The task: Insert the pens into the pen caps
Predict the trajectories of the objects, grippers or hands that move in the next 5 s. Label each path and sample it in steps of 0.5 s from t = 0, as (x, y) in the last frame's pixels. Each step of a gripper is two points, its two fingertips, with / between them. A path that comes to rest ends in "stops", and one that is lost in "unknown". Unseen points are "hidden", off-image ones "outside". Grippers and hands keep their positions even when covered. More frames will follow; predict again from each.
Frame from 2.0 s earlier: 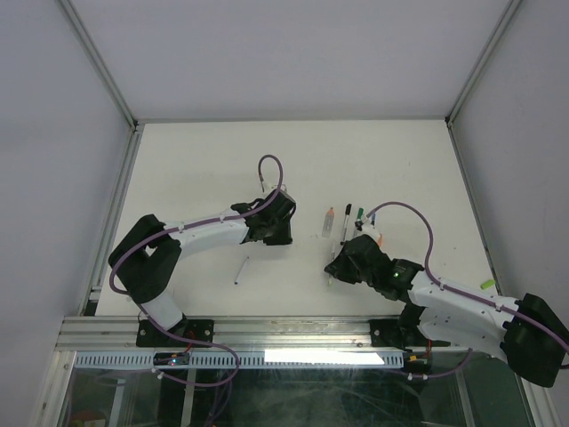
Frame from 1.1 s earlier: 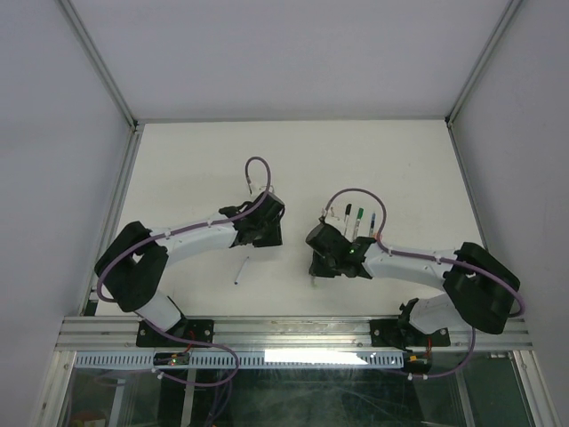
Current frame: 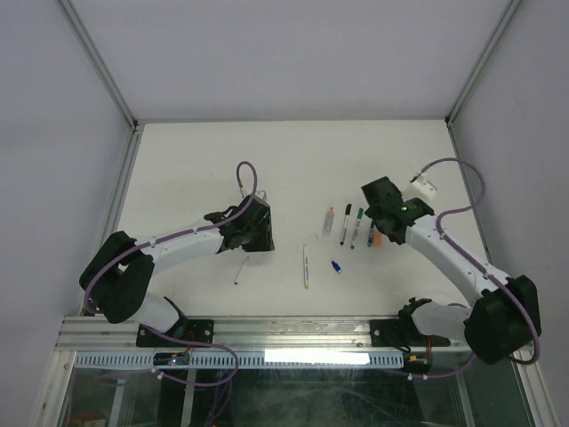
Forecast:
robot's left gripper: (265, 248)/(273, 247) (268, 240)/(277, 240) (268, 239)/(277, 239) (268, 239)/(276, 239) (268, 239)/(276, 239) (268, 239)/(275, 239) (268, 241)/(275, 241) (267, 235)/(274, 235) (265, 235)/(273, 235) stops
robot's right gripper: (379, 214)/(398, 230) (480, 234)/(490, 259) (491, 265)/(495, 289) (492, 268)/(494, 290) (491, 273)/(491, 287) (491, 276)/(492, 282) (465, 248)/(466, 252) (419, 226)/(422, 228) (434, 223)/(446, 238) (440, 229)/(449, 246) (444, 219)/(452, 236)

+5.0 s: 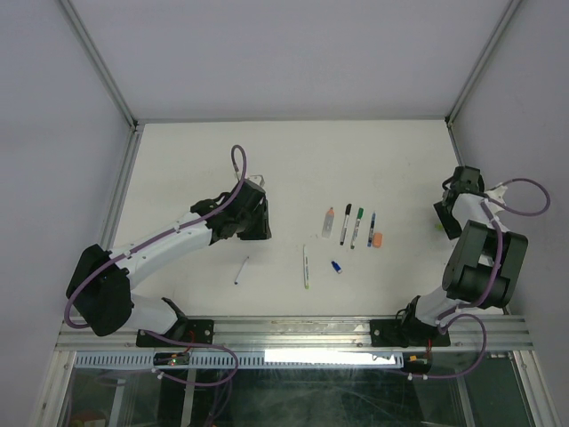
lime green pen cap: (440, 227) hidden hidden (423, 217) (406, 218) (398, 219) (387, 222) (362, 233) (278, 317) hidden hidden
robot's left gripper: (261, 235)/(270, 235) (262, 236)/(269, 236) (262, 235)/(269, 235) (264, 234)/(271, 234) (261, 231)/(269, 231) (254, 230)/(262, 230) (249, 231)/(256, 230) (248, 229)/(255, 228) (248, 231)/(255, 230) (244, 238)/(252, 237) (245, 237)/(252, 236)
robot's right gripper: (444, 217)/(453, 234) (441, 221)/(449, 236) (444, 224)/(448, 230) (424, 215)/(426, 216) (405, 215)/(408, 216) (395, 217)/(401, 219) (398, 217)/(399, 218) (365, 229)/(365, 229) (324, 256)/(324, 256) (310, 250)/(312, 250) (311, 254)/(315, 254)

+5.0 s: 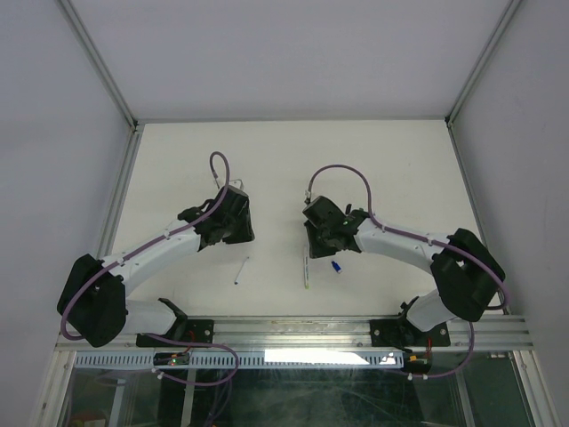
robot's left gripper: (245, 237)/(252, 236) (244, 236)/(252, 235) (244, 236)/(252, 235) (244, 236)/(253, 235) (244, 236)/(253, 235) (244, 235)/(253, 234) (243, 233)/(253, 232) (241, 231)/(251, 230) (233, 230)/(244, 228) (228, 231)/(240, 229) (228, 226)/(242, 226)
robot's right gripper: (312, 254)/(315, 254) (308, 256)/(312, 255) (306, 258)/(311, 257) (306, 260)/(310, 259) (308, 259)/(308, 259) (300, 262)/(313, 259) (287, 285)/(303, 278) (253, 332)/(270, 323) (247, 326)/(264, 321) (266, 321)/(282, 316) (296, 287)/(312, 285)

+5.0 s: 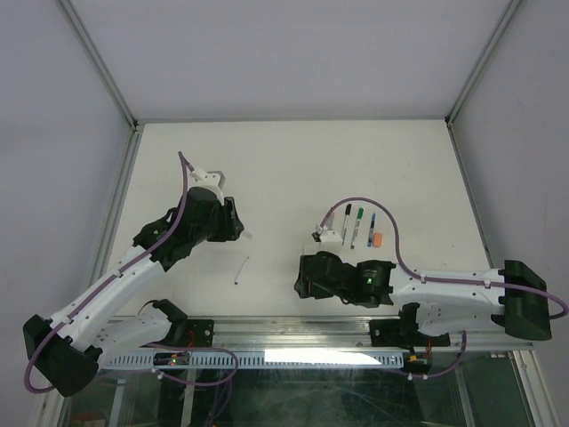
white pen with green end: (306, 267) (306, 267) (303, 263) (299, 257) (294, 231) (297, 225) (300, 223) stops
white pen with blue end: (242, 270) (242, 270) (242, 270) (242, 270) (242, 270) (242, 270) (243, 270) (247, 270) (254, 269) hidden hidden
robot's left gripper: (228, 226)/(242, 226) (232, 227)/(246, 228) (233, 232)/(247, 231) (232, 233)/(246, 232) (227, 240)/(242, 238) (230, 250)/(245, 249) (235, 262)/(247, 262) (242, 268)/(245, 268) (258, 264)/(261, 264) (270, 263)/(272, 263) (262, 251)/(268, 251)
robot's right gripper: (296, 287)/(312, 284) (311, 261)/(327, 261) (301, 267)/(313, 265) (302, 268)/(305, 268) (294, 227)/(298, 226) (293, 215)/(305, 214) (314, 240)/(326, 240) (316, 248)/(327, 248) (301, 279)/(315, 280) (274, 281)/(288, 283) (302, 264)/(318, 264)

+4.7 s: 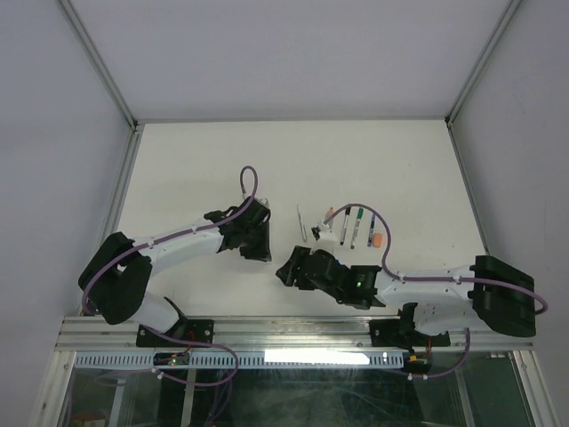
white pen with blue end: hidden hidden (334, 253) (329, 253) (311, 269) (303, 276) (302, 278) hidden hidden (312, 243) (312, 243)
robot's left gripper: (266, 258)/(270, 258) (253, 245)/(262, 244) (245, 245)/(254, 244) (243, 247)/(252, 246) (242, 248)/(251, 247) (243, 247)/(252, 246) (243, 248)/(252, 247) (242, 249)/(252, 247) (243, 249)/(252, 248) (242, 249)/(252, 248) (222, 232)/(235, 228)
robot's right gripper: (278, 271)/(293, 273) (324, 260)/(338, 261) (328, 250)/(341, 251) (330, 253)/(335, 254) (309, 274)/(310, 273) (305, 281)/(307, 280) (304, 277)/(305, 277) (306, 279)/(306, 279) (303, 276)/(309, 275) (317, 250)/(329, 248) (322, 235)/(335, 236)

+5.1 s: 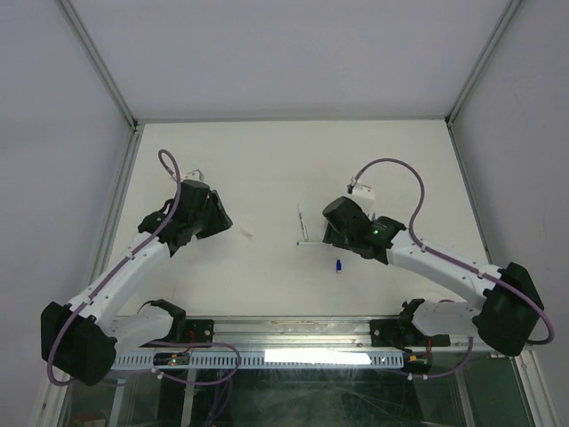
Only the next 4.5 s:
robot's left gripper: (217, 227)/(230, 222) (208, 226)/(222, 221) (210, 223)/(225, 219) (210, 224)/(224, 220) (209, 224)/(224, 220) (210, 225)/(224, 221) (202, 220)/(216, 216) (181, 216)/(195, 209) stops
robot's right gripper: (328, 233)/(342, 236) (347, 234)/(361, 238) (337, 234)/(352, 235) (333, 229)/(348, 229) (337, 226)/(353, 227) (321, 230)/(335, 229) (315, 224)/(330, 223) (335, 217)/(350, 219) (362, 218)/(375, 222) (370, 222)/(380, 225)

